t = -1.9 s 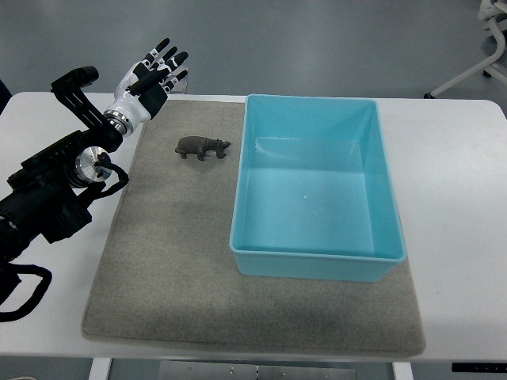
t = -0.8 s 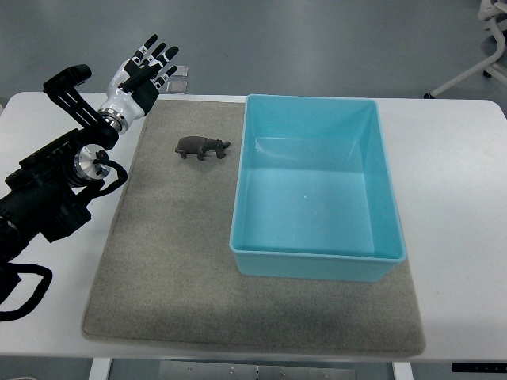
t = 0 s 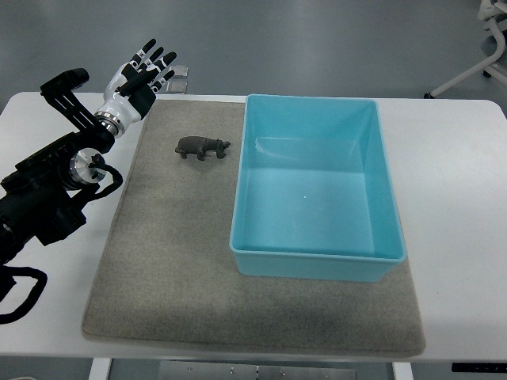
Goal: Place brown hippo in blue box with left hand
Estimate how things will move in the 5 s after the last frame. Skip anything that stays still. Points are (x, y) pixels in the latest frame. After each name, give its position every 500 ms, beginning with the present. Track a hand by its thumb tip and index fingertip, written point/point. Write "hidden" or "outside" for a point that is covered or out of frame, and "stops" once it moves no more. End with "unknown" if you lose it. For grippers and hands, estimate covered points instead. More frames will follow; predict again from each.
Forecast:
left robot hand: (157, 71)/(154, 40) (164, 58)/(164, 20) (195, 66)/(191, 16) (210, 109)/(218, 50) (198, 146)/(230, 91) (183, 156)/(221, 108) (185, 170)/(222, 124) (187, 173)/(221, 133) (190, 172)/(219, 140) (192, 169)/(217, 144) (195, 160)/(217, 140)

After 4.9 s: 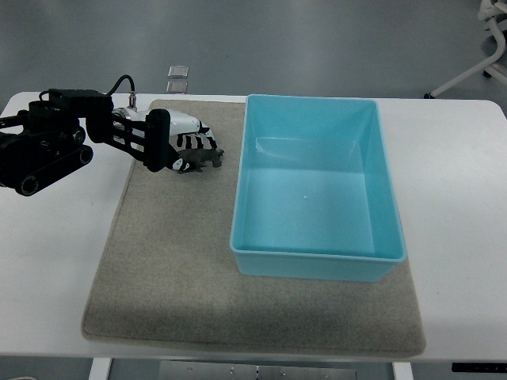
brown toy hippo: (198, 159) (204, 132) (220, 120) (245, 119) (269, 118) (290, 146) (300, 166) (304, 191) (306, 203) stops
left robot hand: (194, 166)/(215, 147) (200, 139)/(220, 119) (215, 128)/(237, 107) (238, 128)/(263, 105) (261, 128)/(289, 104) (281, 156)/(310, 133) (290, 177)/(319, 154) (289, 186)/(319, 162) (281, 161)/(314, 116) (268, 115)/(294, 45) (241, 58)/(232, 0)

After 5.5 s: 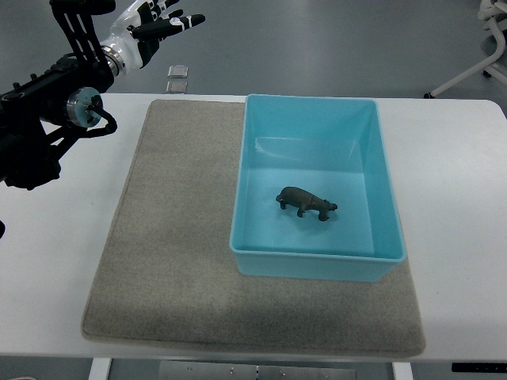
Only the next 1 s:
left robot hand: (204, 17)/(176, 0) (189, 28)/(176, 4) (175, 39)/(175, 9)

